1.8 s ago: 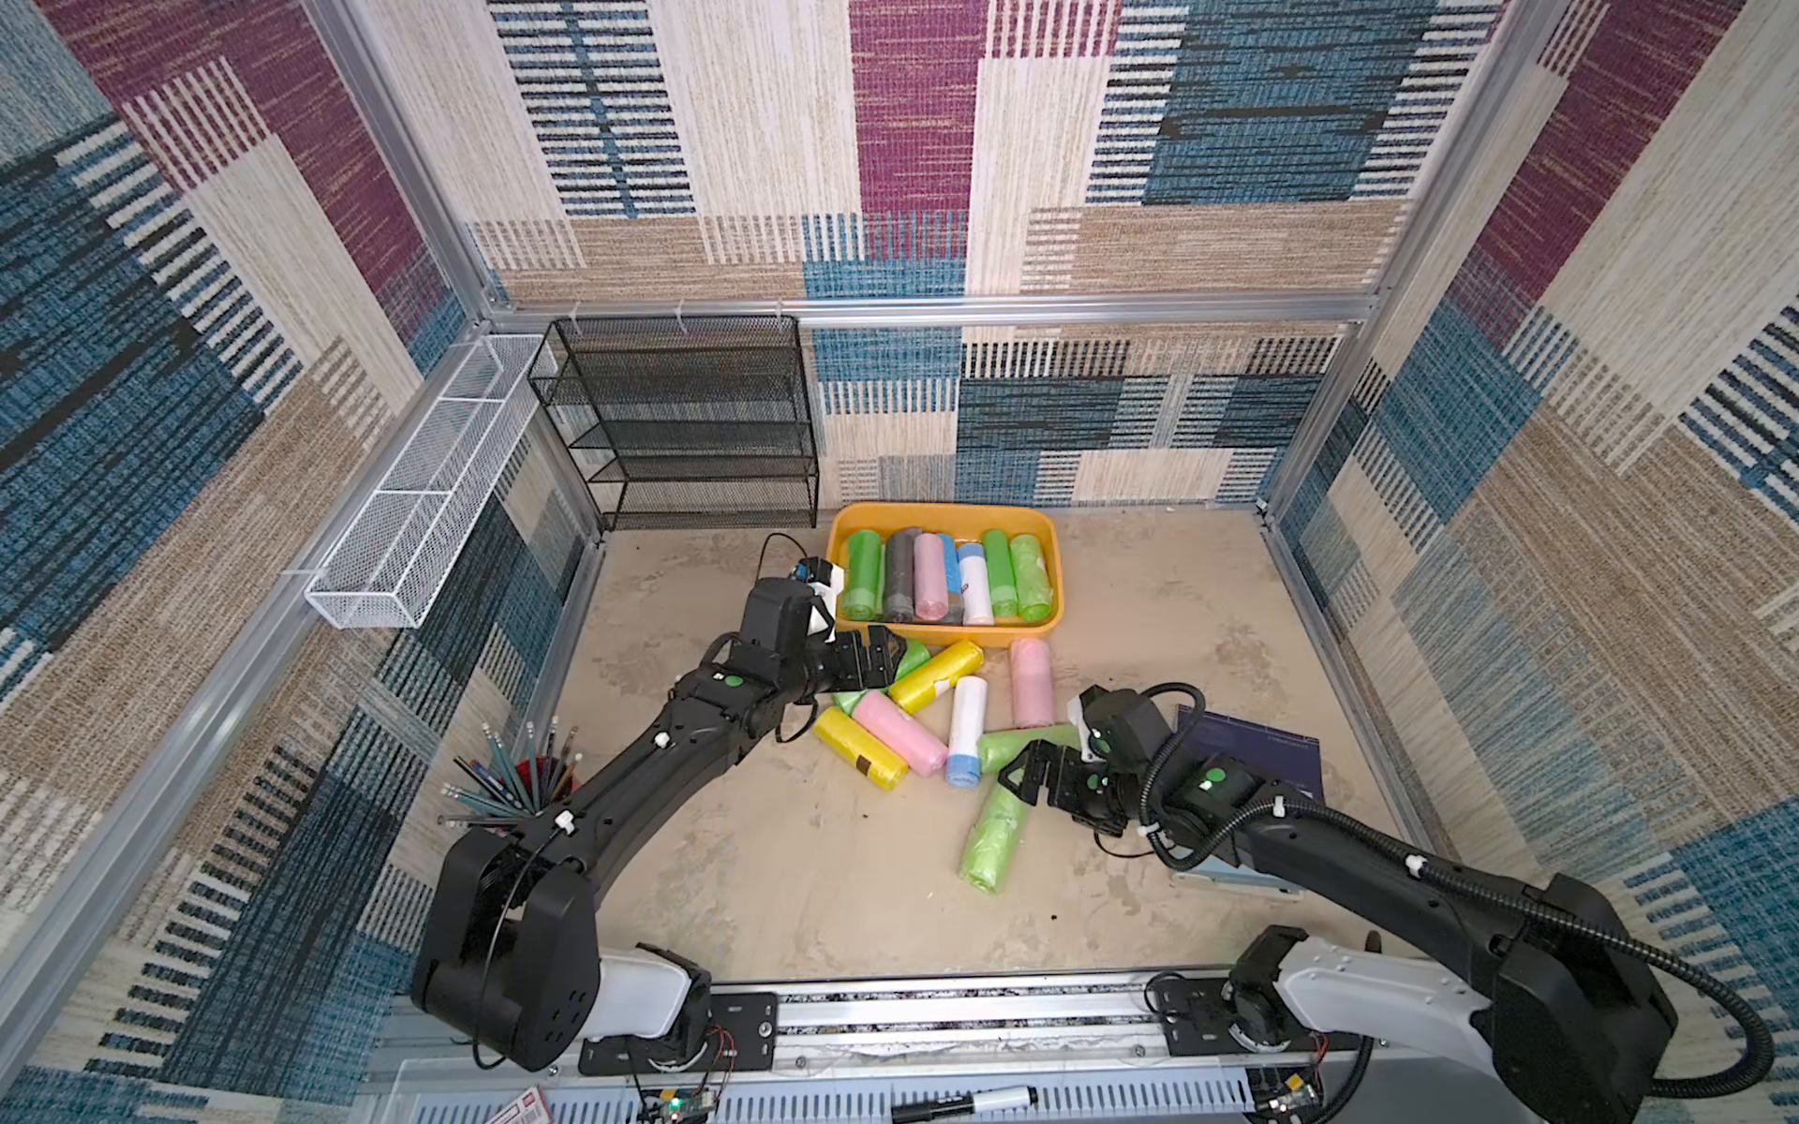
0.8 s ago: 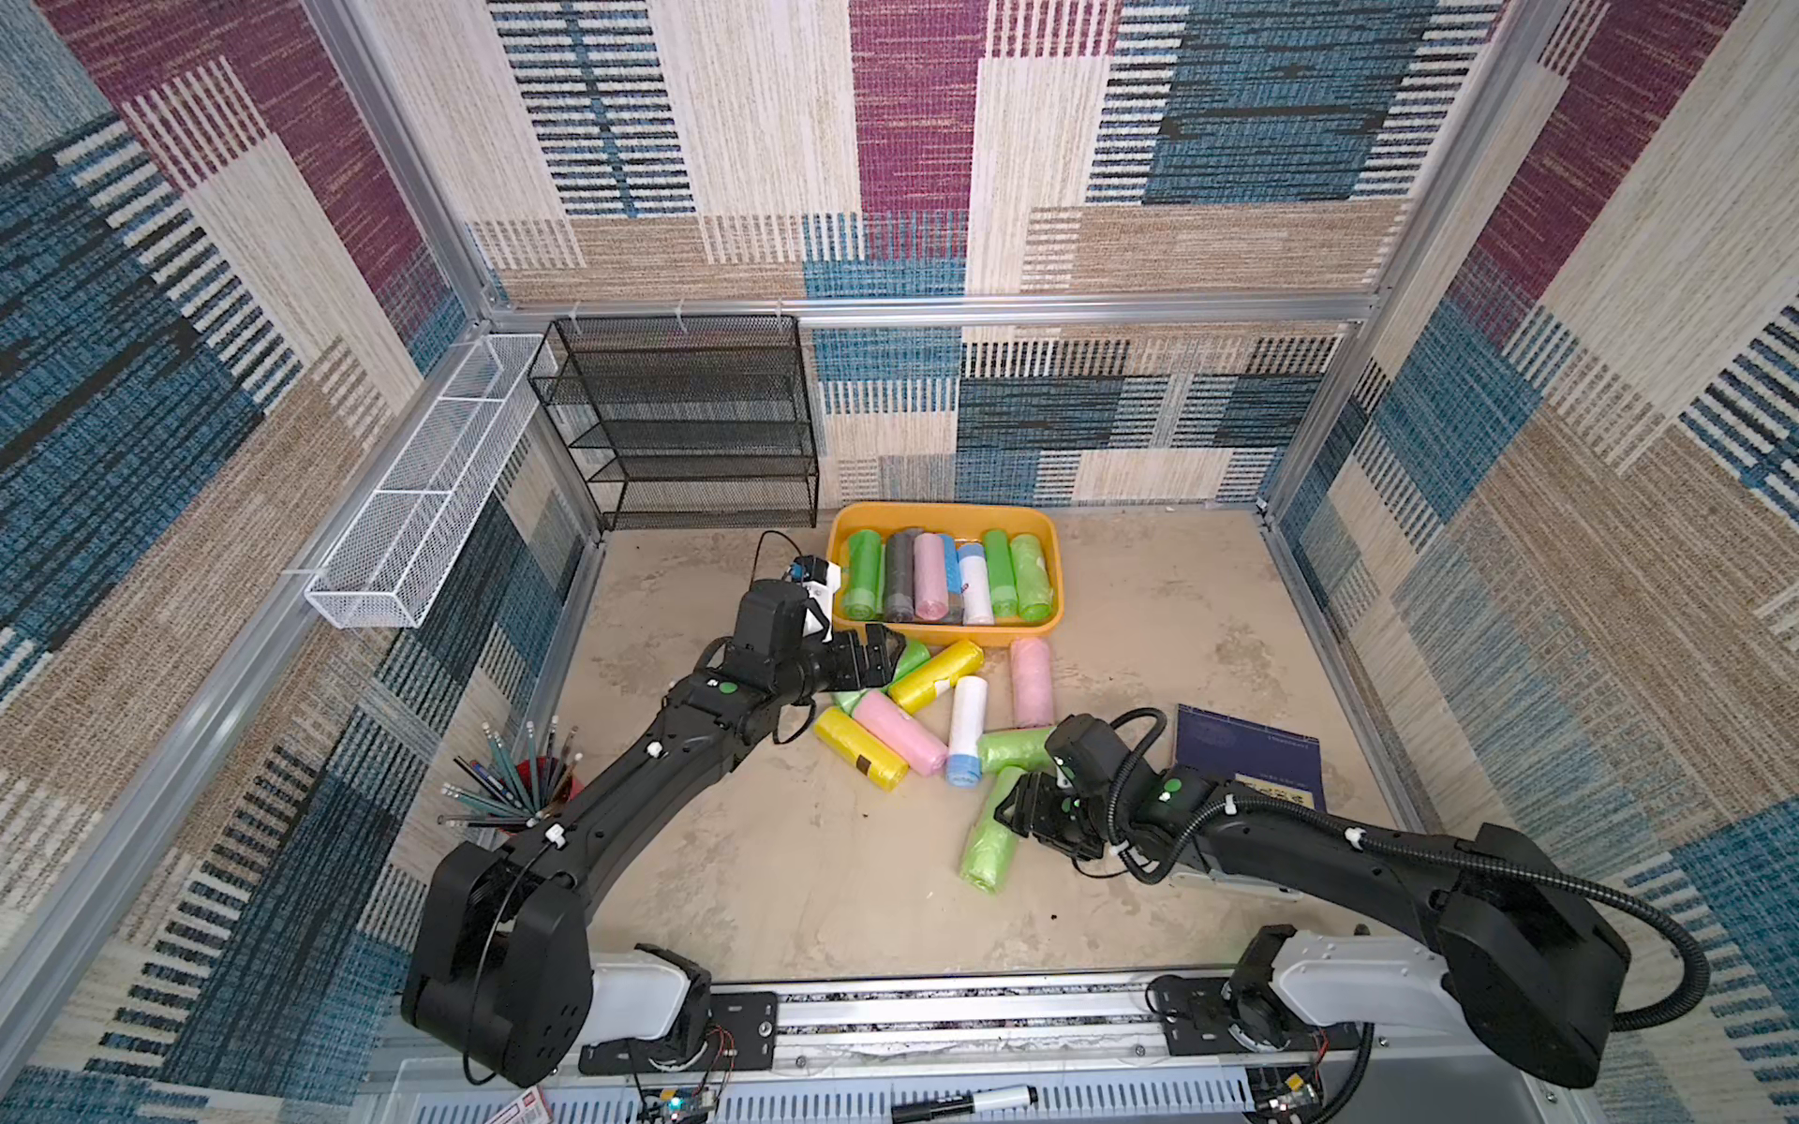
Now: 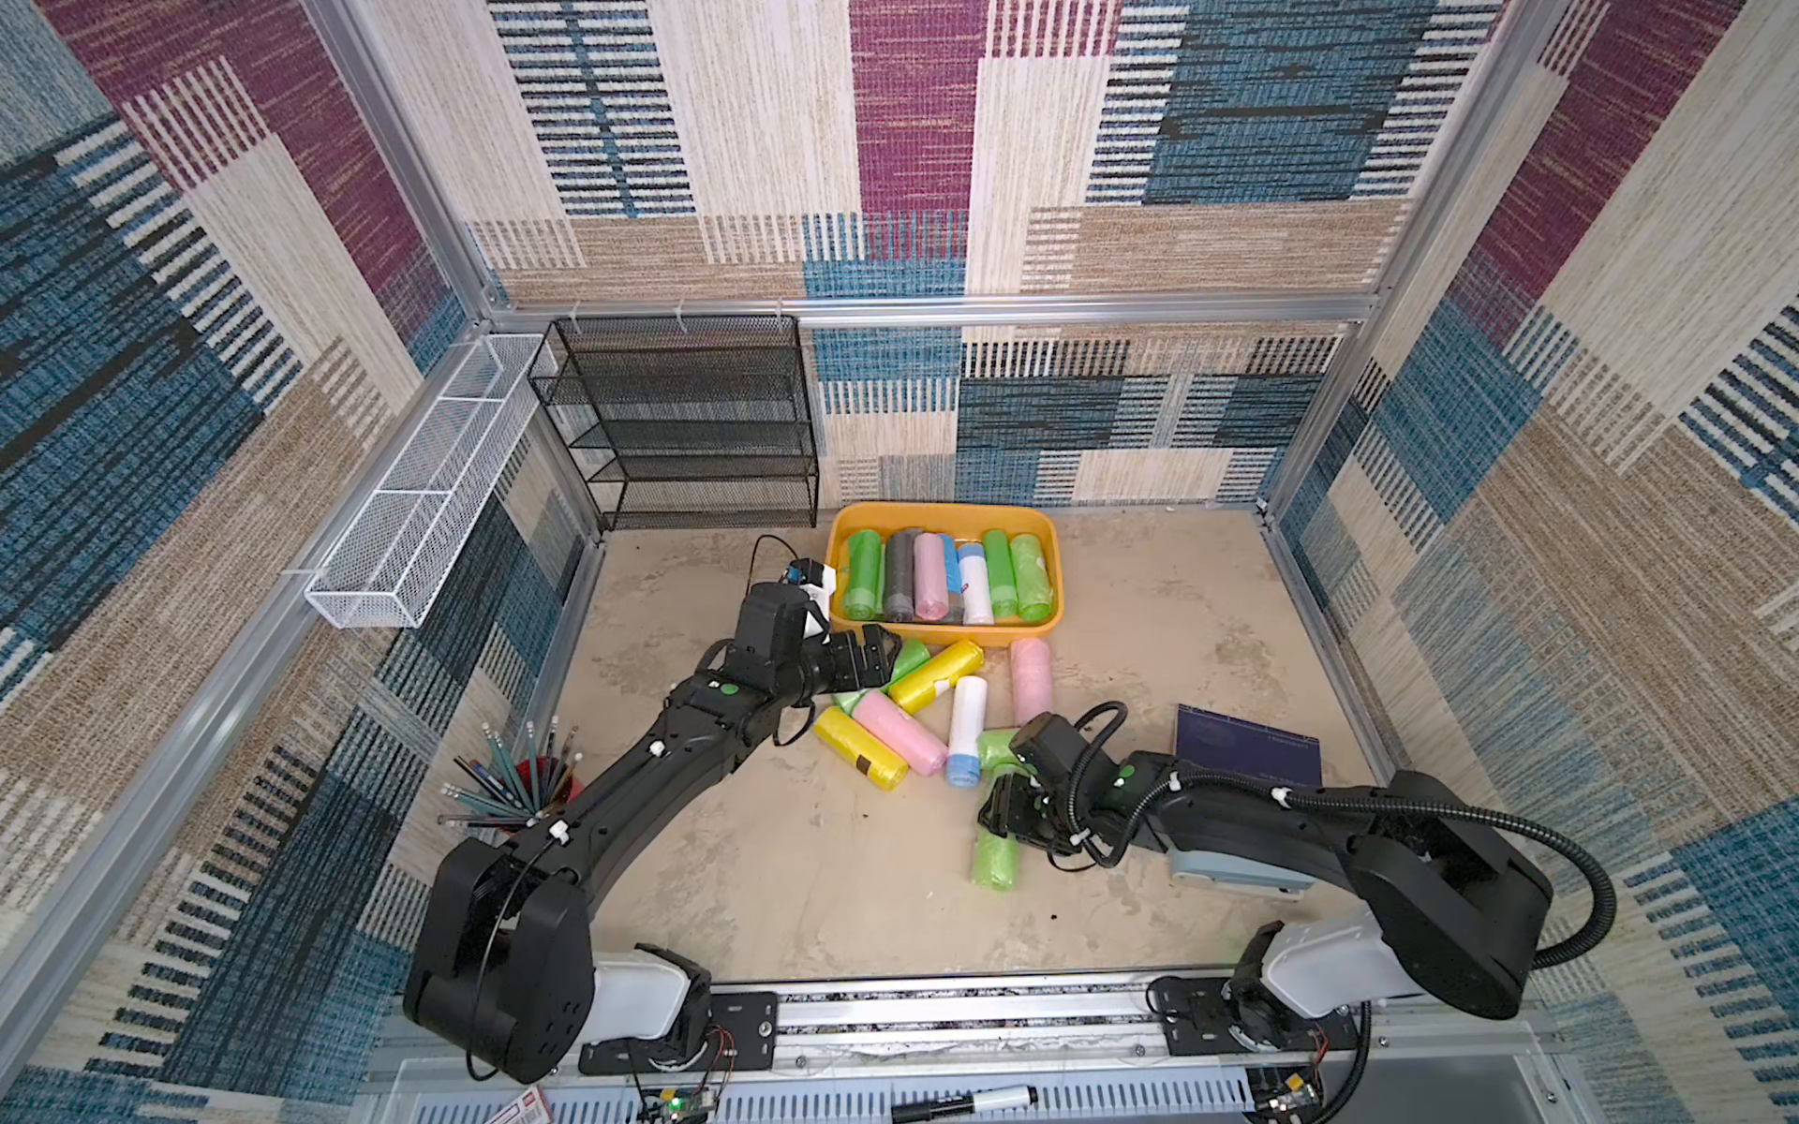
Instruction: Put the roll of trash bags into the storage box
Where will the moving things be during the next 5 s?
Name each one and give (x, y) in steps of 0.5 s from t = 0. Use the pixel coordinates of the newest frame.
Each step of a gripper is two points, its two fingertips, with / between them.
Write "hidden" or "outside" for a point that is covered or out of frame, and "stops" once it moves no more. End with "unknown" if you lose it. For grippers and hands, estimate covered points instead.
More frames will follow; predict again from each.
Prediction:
light green trash bag roll: (998, 832) (1001, 826) (989, 806) (984, 787) (981, 719) (984, 655) (1003, 584) (986, 565) (968, 560) stops
robot's left gripper: (838, 649)/(899, 642) (837, 651)/(899, 643) (834, 648)/(896, 640) (832, 647)/(894, 639) (816, 627)/(880, 613) (795, 614)/(862, 598) (793, 614)/(861, 598) (793, 633)/(860, 613) (798, 639)/(864, 619) (798, 643)/(864, 623) (784, 653)/(853, 633)
robot's right gripper: (982, 818)/(1020, 830) (984, 814)/(1013, 824) (973, 795)/(997, 805) (971, 777)/(992, 787) (968, 710)/(990, 719) (971, 649)/(992, 656) (992, 575)/(1012, 582) (974, 546)/(996, 551) (955, 553)/(975, 557) (941, 537)/(997, 544) (1016, 566)/(1082, 564)

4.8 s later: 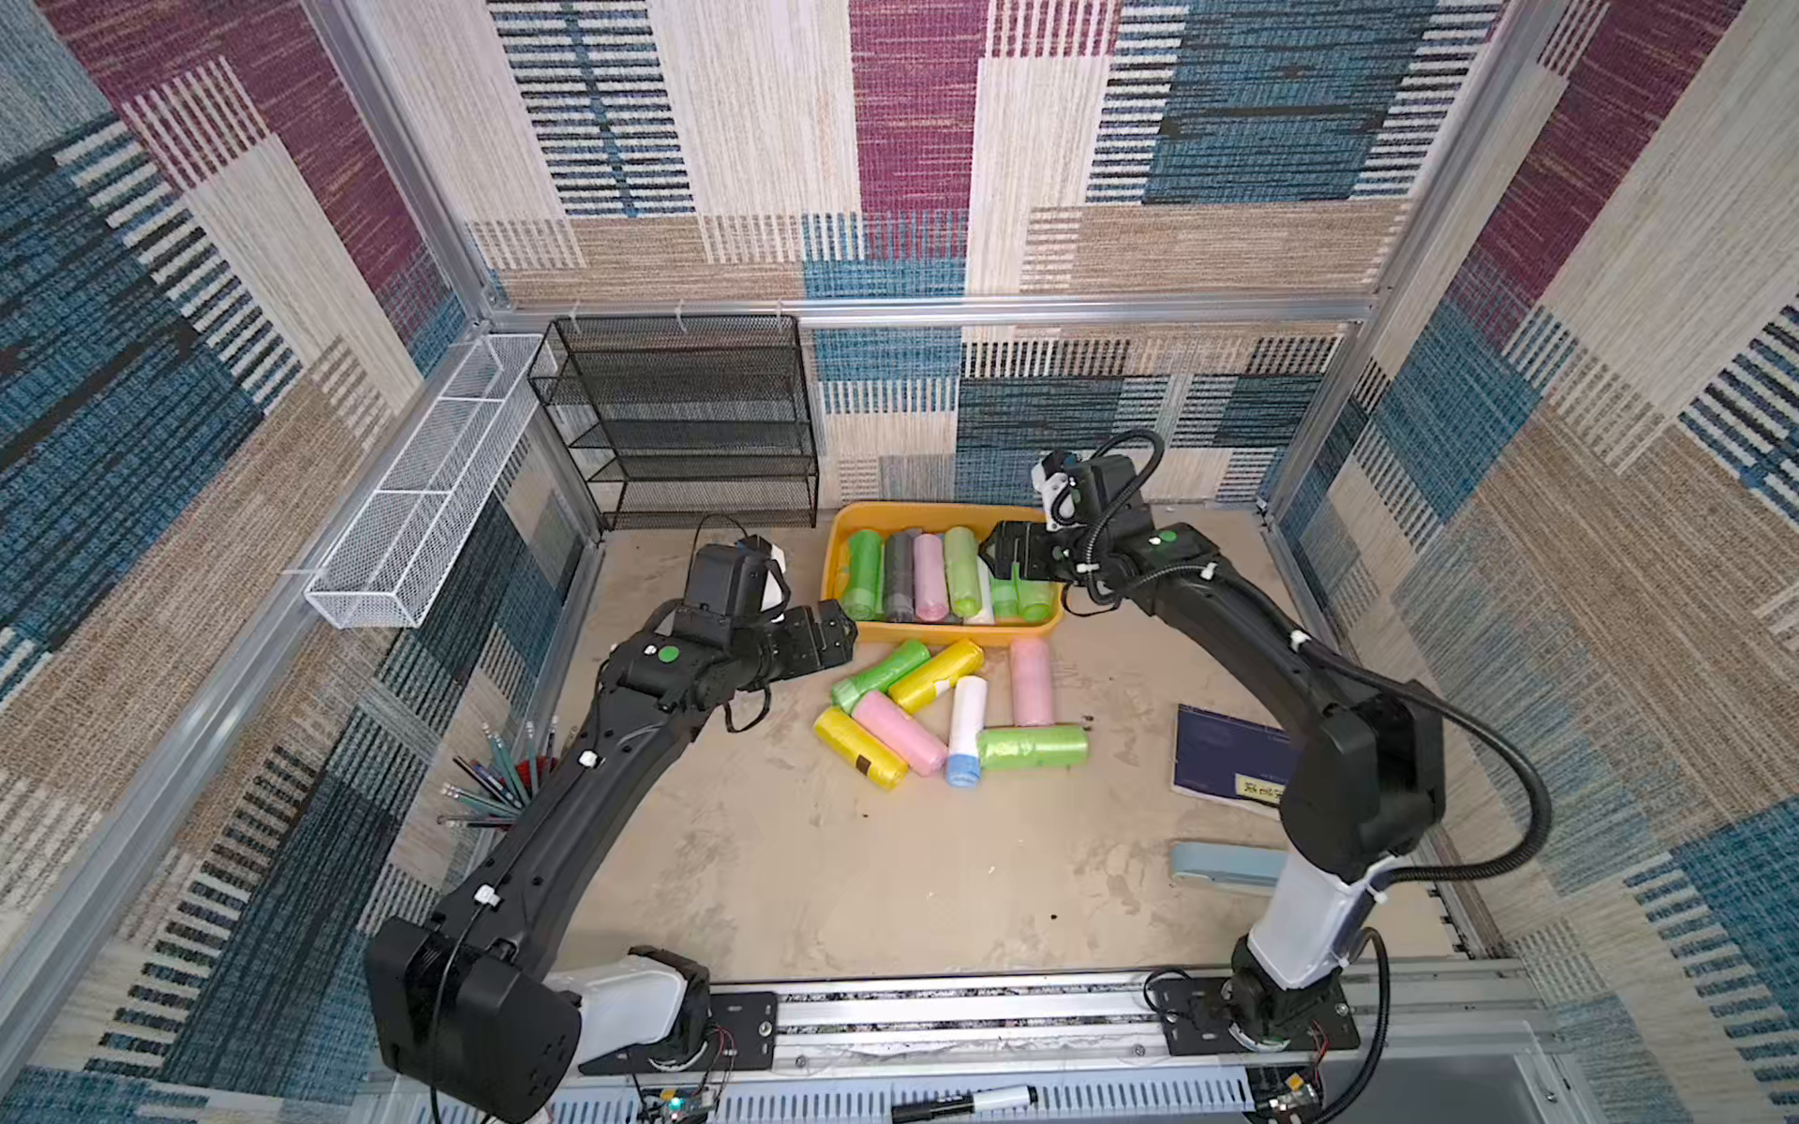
robot's left gripper: (786, 649)/(855, 630) (794, 674)/(860, 652) (816, 694)/(877, 672) (811, 719)/(872, 697) (812, 721)/(873, 699) (807, 717)/(869, 700) stops
robot's right gripper: (980, 549)/(1042, 552) (1060, 620)/(1132, 614) (1079, 696)/(1152, 687) (1046, 730)/(1115, 727) (1026, 727)/(1082, 755) (1020, 729)/(1072, 771) (1011, 738)/(1053, 781) (1014, 731)/(1048, 773) (1002, 735)/(1041, 773) (1028, 769)/(1075, 800) (1019, 761)/(1063, 789)

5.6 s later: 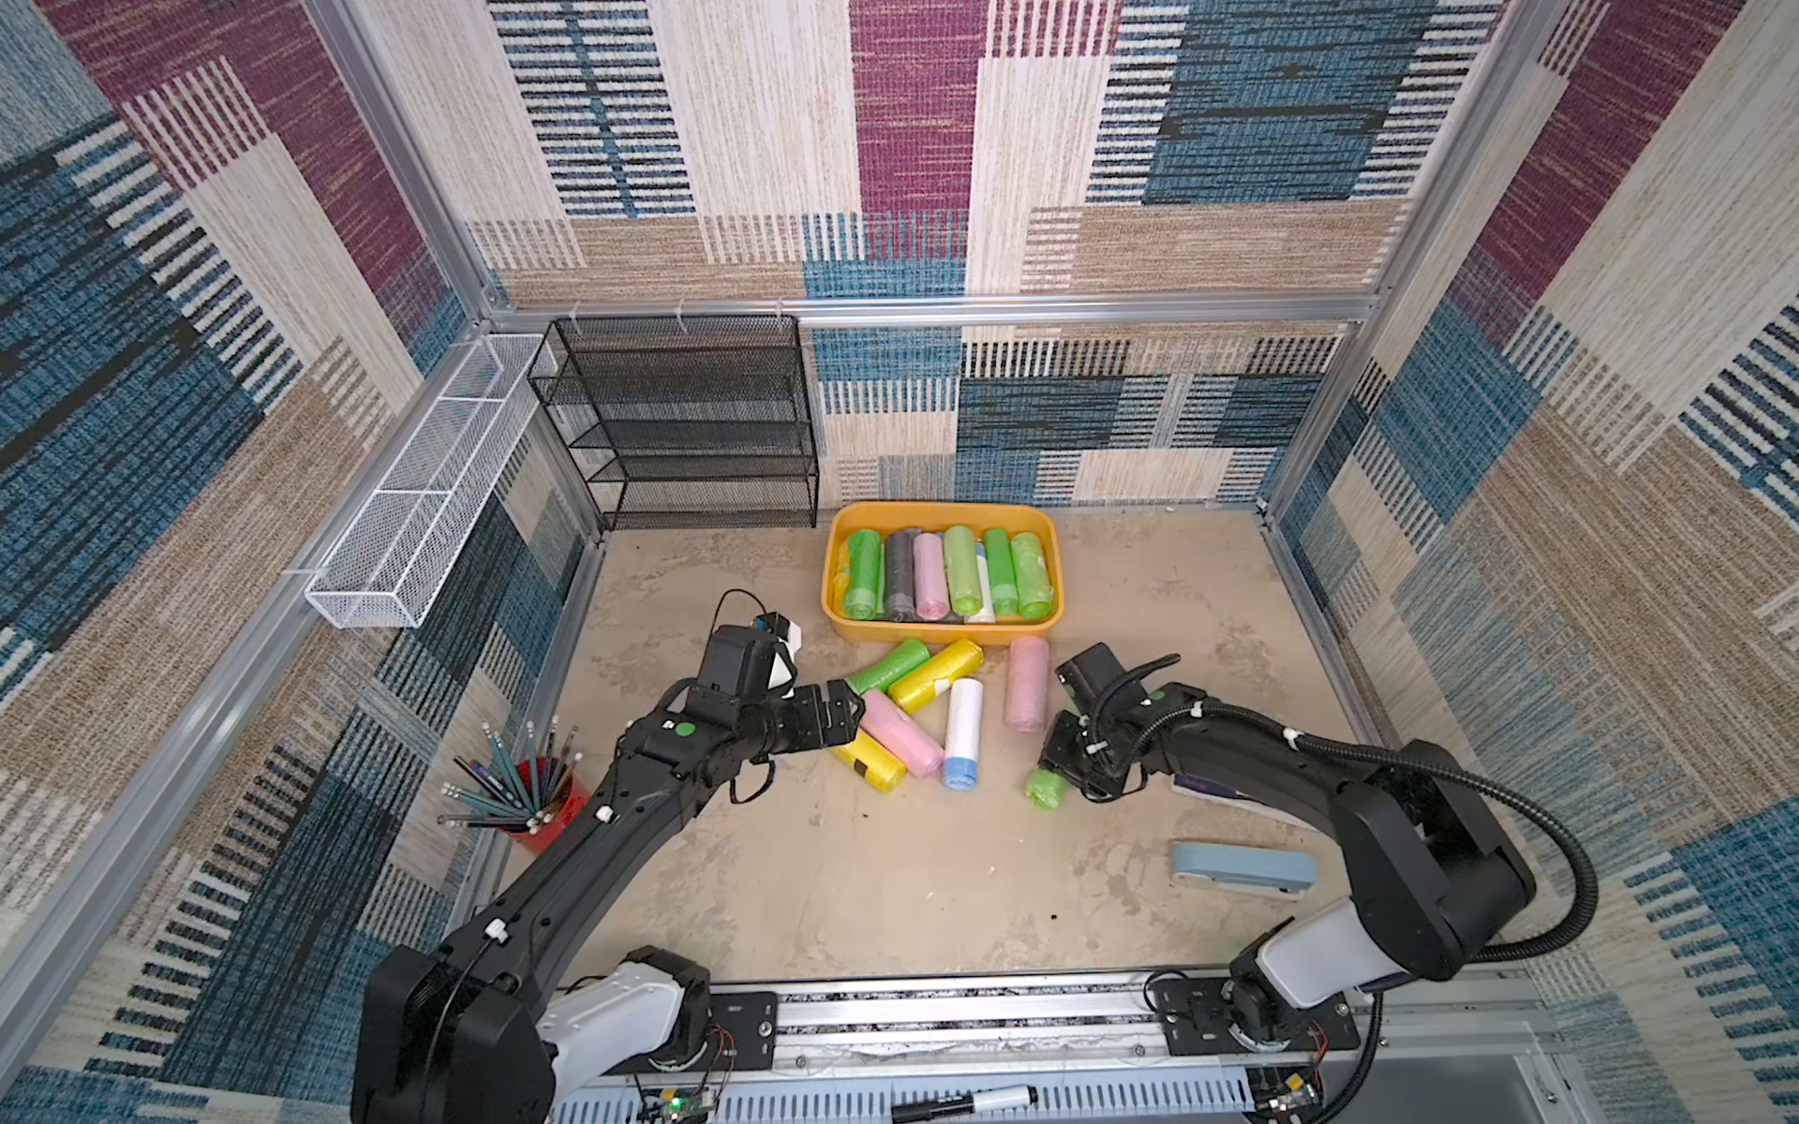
light green trash bag roll: (1057, 759) (1045, 707) (1036, 663) (1041, 632) (1047, 615) (1034, 593) (1016, 569) (1004, 564) stops
robot's left gripper: (798, 717)/(863, 707) (819, 708)/(880, 695) (833, 702)/(892, 684) (841, 696)/(898, 672) (870, 691)/(928, 664) (908, 681)/(966, 657) (910, 679)/(969, 655) (912, 680)/(971, 656) (907, 682)/(966, 658) (888, 682)/(949, 661) (854, 702)/(918, 683)
robot's right gripper: (1040, 761)/(1067, 776) (1026, 715)/(1052, 727) (1014, 673)/(1040, 682) (1022, 640)/(1044, 648) (1028, 628)/(1049, 635) (1025, 584)/(1046, 590) (999, 561)/(1017, 565) (989, 573)/(1020, 578) (983, 563)/(1021, 571) (1012, 559)/(1065, 568) (1043, 640)/(1094, 655)

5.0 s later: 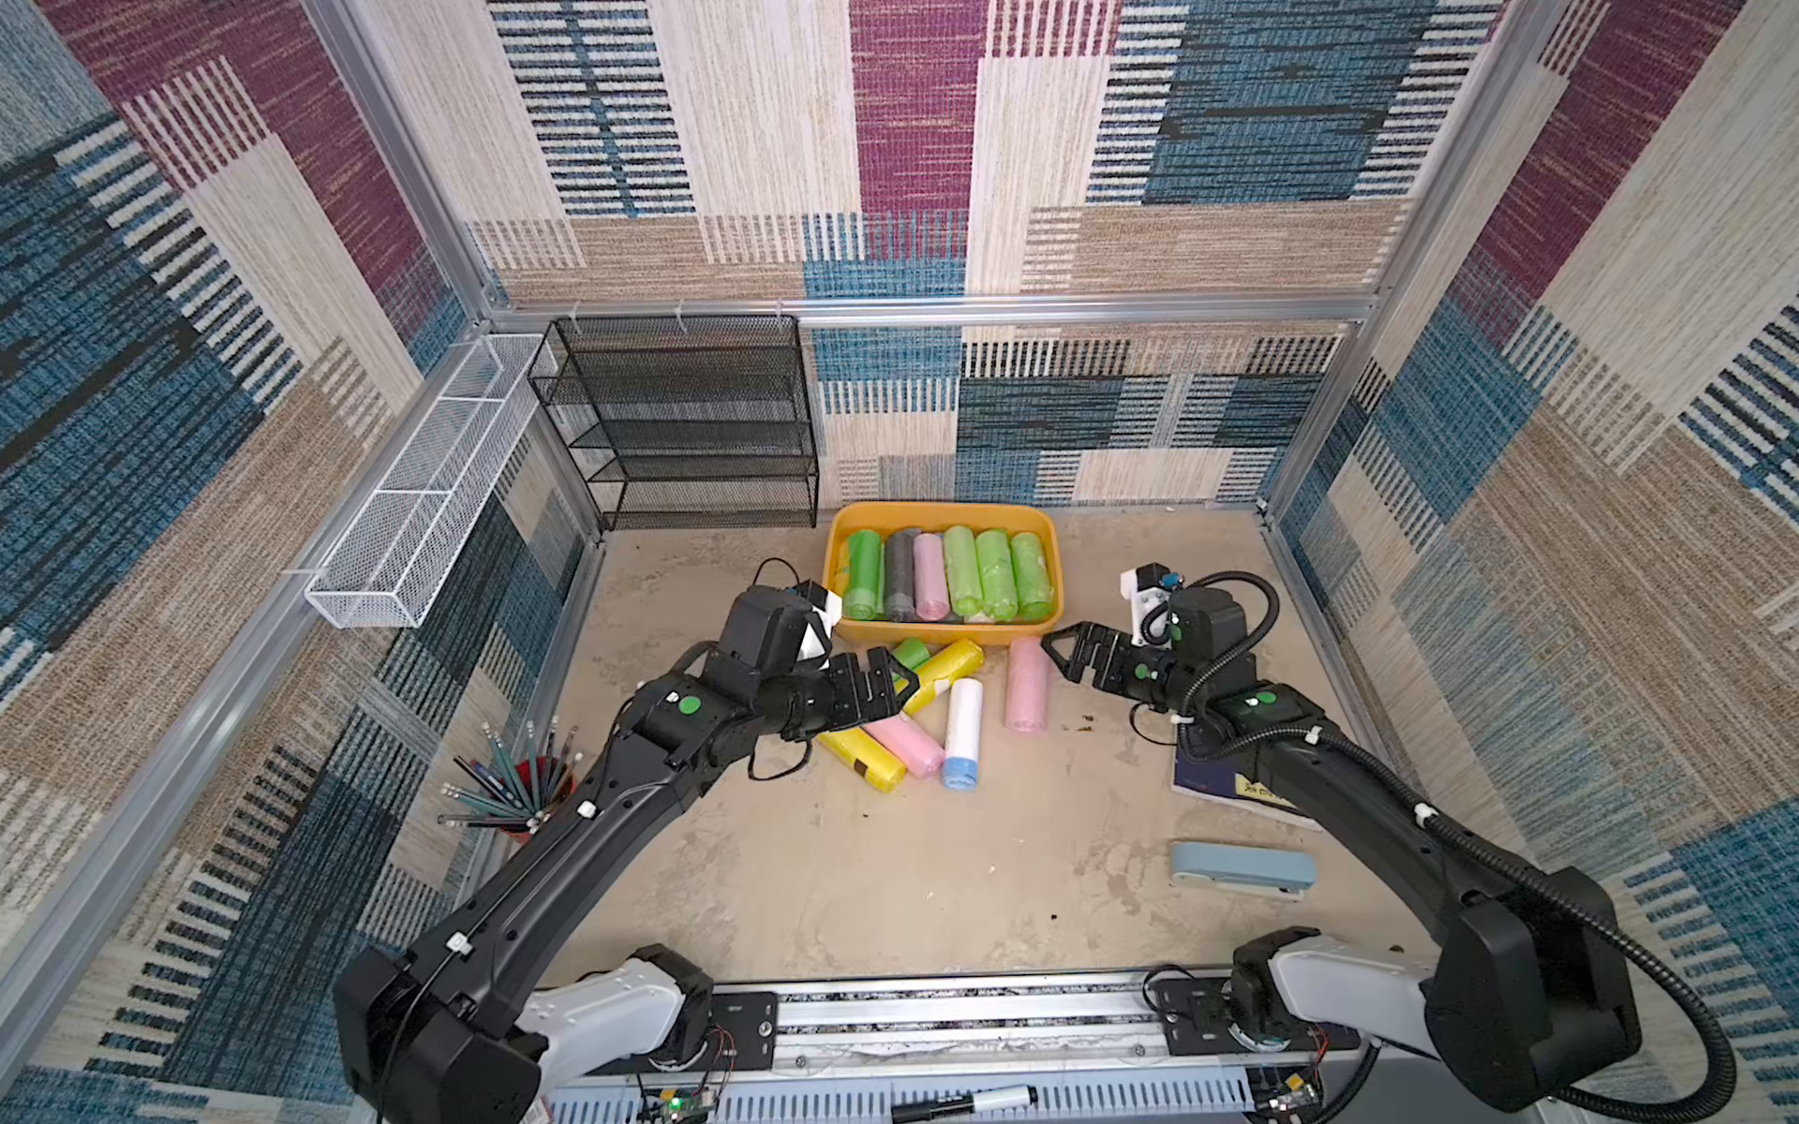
robot's left gripper: (854, 702)/(918, 683) (825, 736)/(891, 718) (817, 749)/(884, 730) stops
robot's right gripper: (1043, 640)/(1094, 655) (1046, 688)/(1095, 708) (1034, 697)/(1081, 717) (1029, 698)/(1060, 712) (1009, 684)/(1042, 695) (993, 691)/(1032, 696) (1015, 699)/(1050, 702) (1024, 714)/(1052, 717) (1019, 716)/(1042, 720) (1013, 712)/(1035, 717) (1003, 690)/(1022, 696)

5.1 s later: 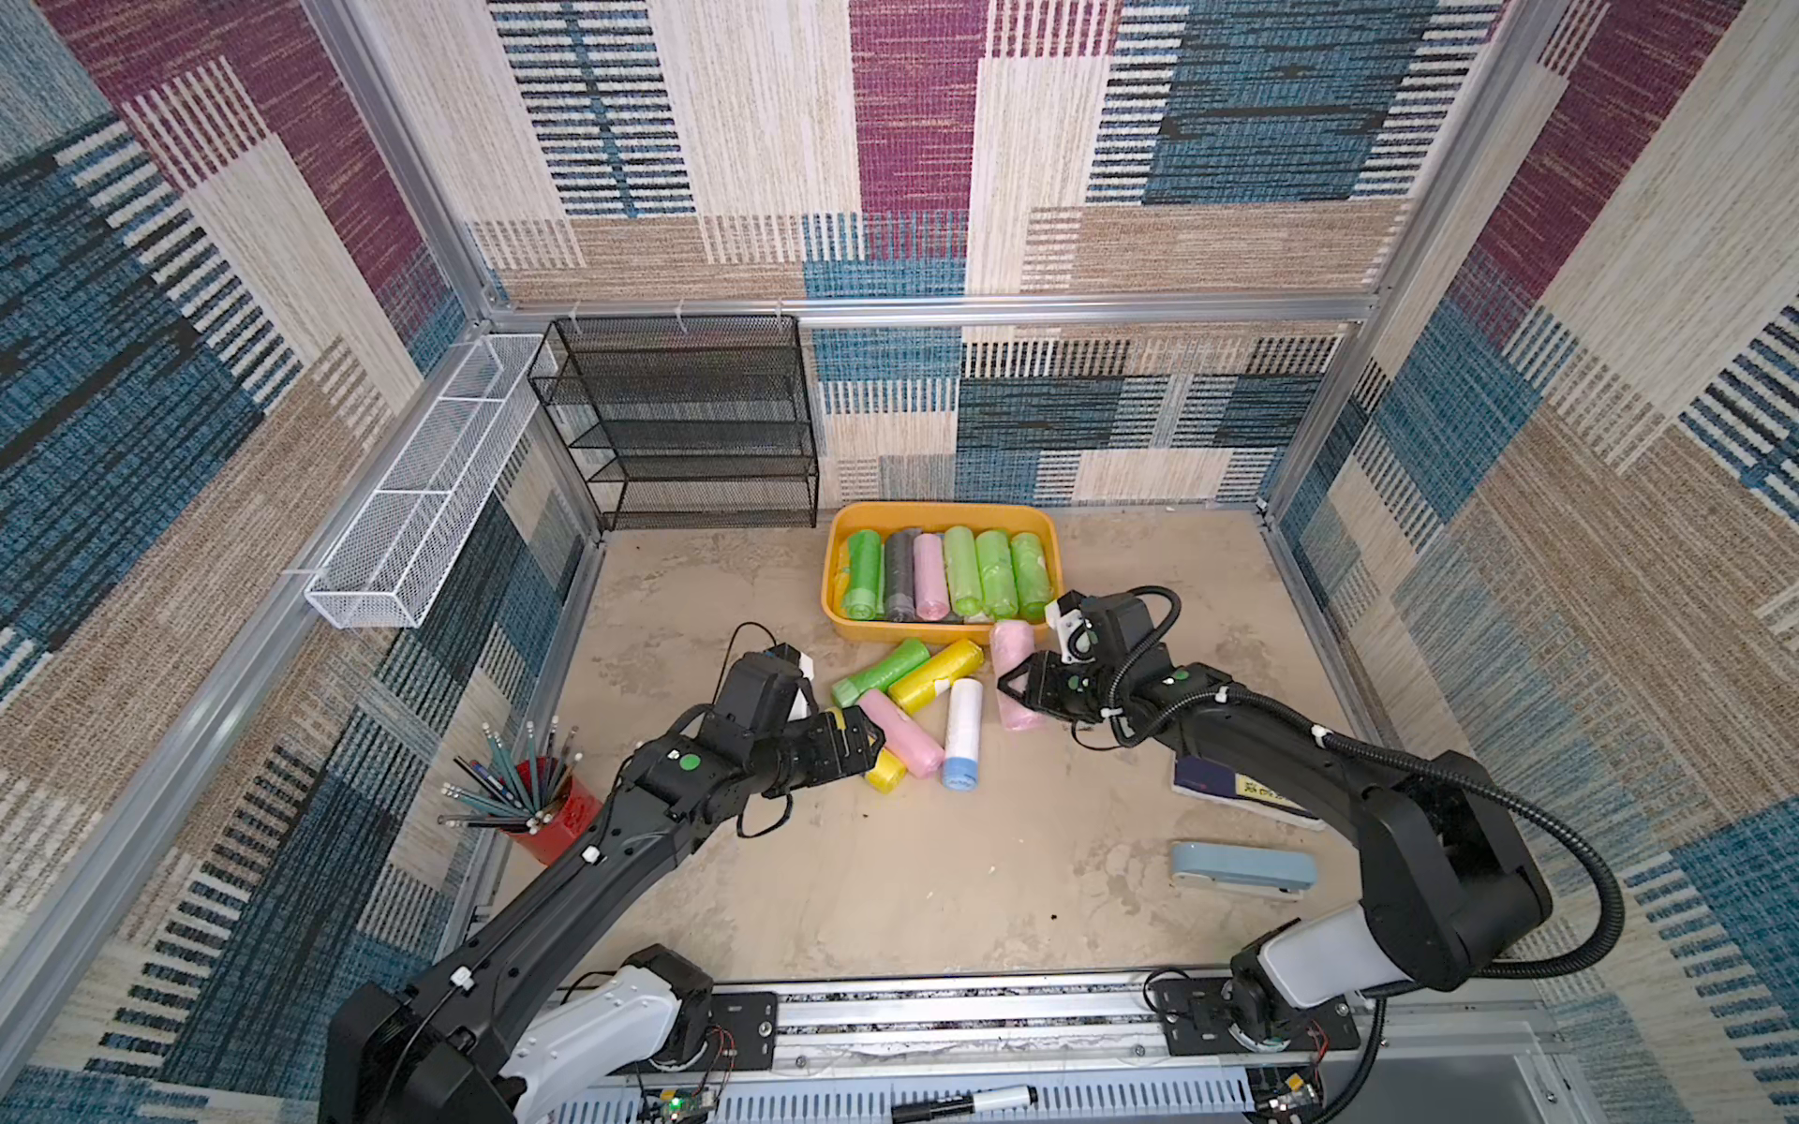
pink trash bag roll: (1015, 674) (1023, 601) (1034, 551) (1032, 561) stops
robot's left gripper: (817, 757)/(883, 737) (818, 754)/(883, 734) (813, 749)/(879, 731) (810, 737)/(879, 722) (810, 737)/(878, 722) (792, 737)/(862, 722) (762, 765)/(834, 742) (749, 796)/(814, 766) (778, 800)/(834, 770) (804, 779)/(857, 752) (820, 763)/(865, 742)
robot's right gripper: (1001, 682)/(1019, 689) (1006, 606)/(1023, 615) (1019, 557)/(1039, 564) (1015, 548)/(1036, 553) (1005, 556)/(1050, 565) (1026, 578)/(1084, 592) (1053, 635)/(1110, 644) (1056, 651)/(1112, 657) (1050, 667)/(1101, 674) (1062, 673)/(1110, 687) (1065, 674)/(1114, 691)

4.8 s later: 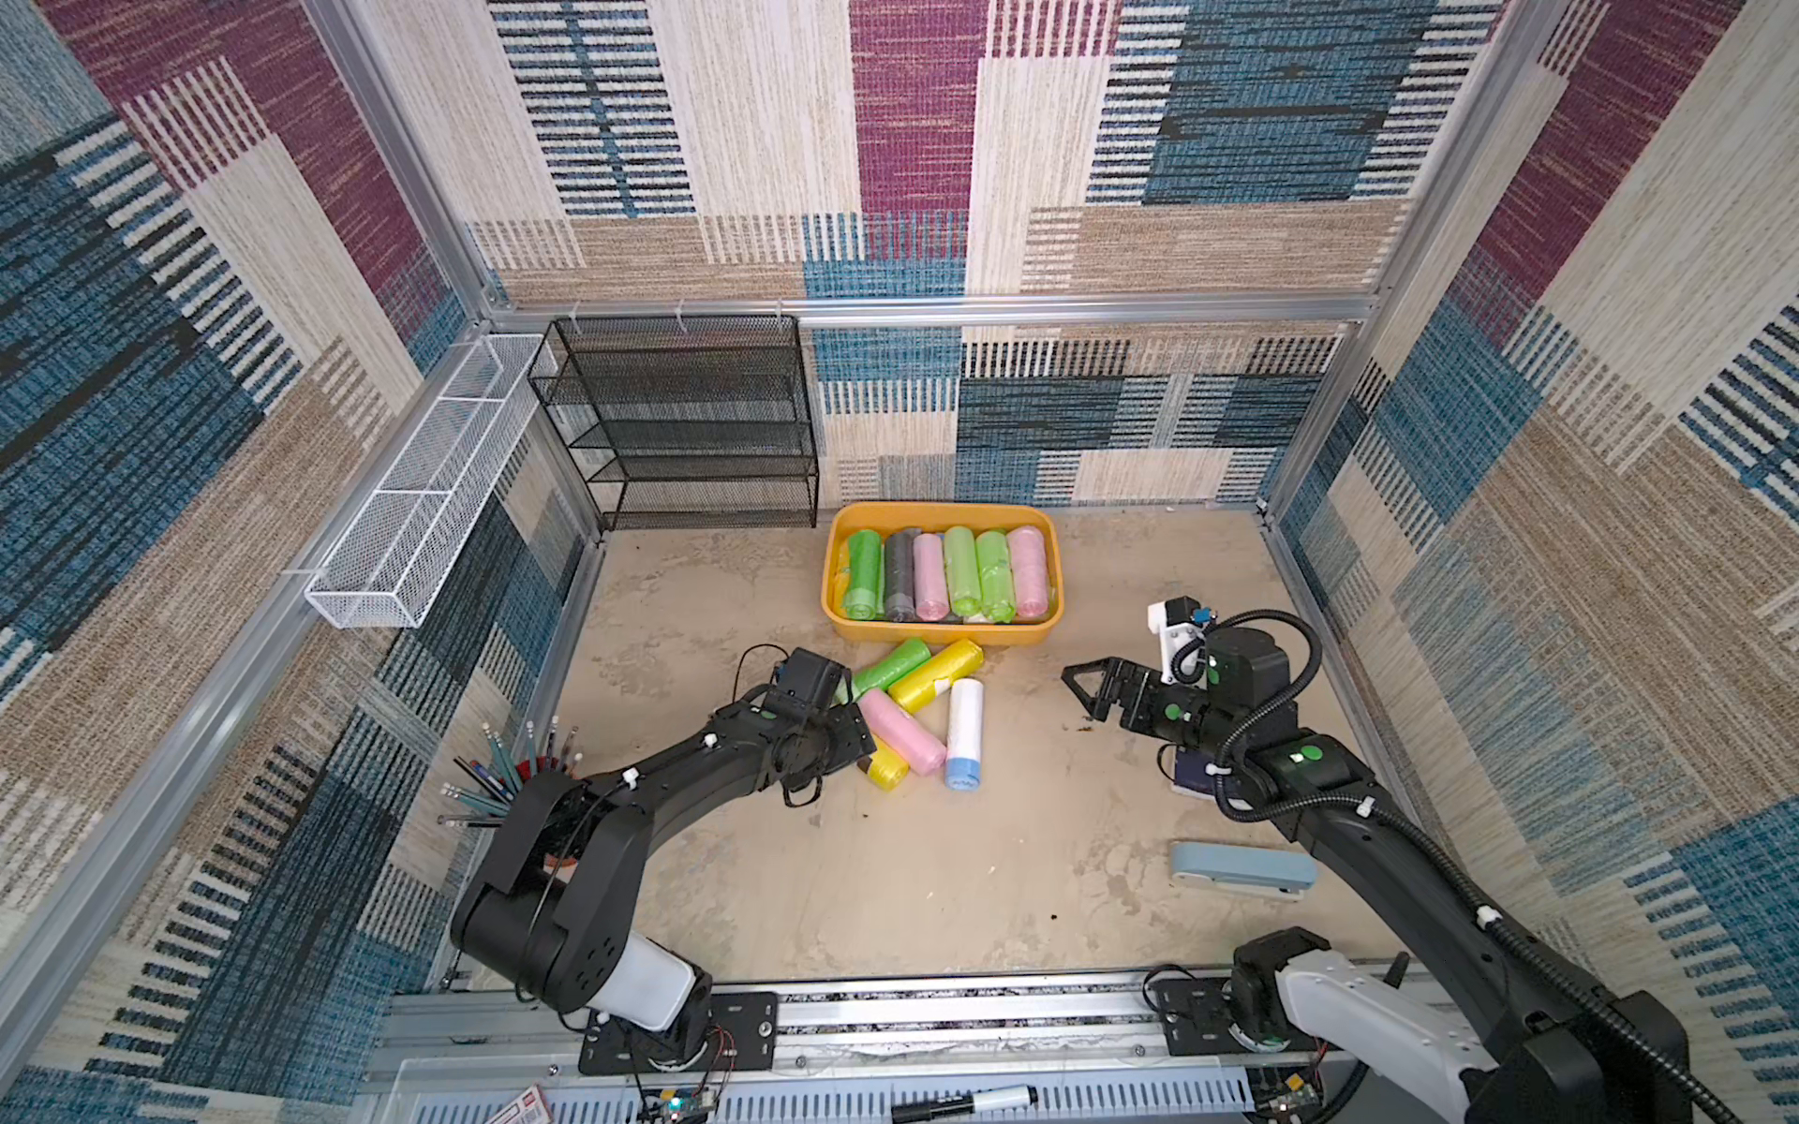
yellow trash bag roll: (863, 747) (851, 766) (847, 777) (842, 760) (849, 721) (862, 665) (874, 602) (874, 565) stops
robot's left gripper: (819, 763)/(866, 739) (826, 757)/(862, 741) (833, 760)/(858, 752) (832, 740)/(855, 734) (835, 694)/(856, 688) (860, 641)/(880, 636) (863, 571)/(884, 570) (868, 538)/(887, 538) (862, 553)/(910, 554) (848, 541)/(915, 540) (807, 623)/(881, 618)
robot's right gripper: (1065, 673)/(1113, 688) (1066, 670)/(1115, 686) (1067, 688)/(1109, 712) (1061, 705)/(1095, 733) (1057, 708)/(1087, 734) (1056, 702)/(1084, 726) (1055, 685)/(1089, 707) (1051, 691)/(1088, 716) (1048, 697)/(1086, 723) (1043, 693)/(1077, 717) (1038, 691)/(1070, 716)

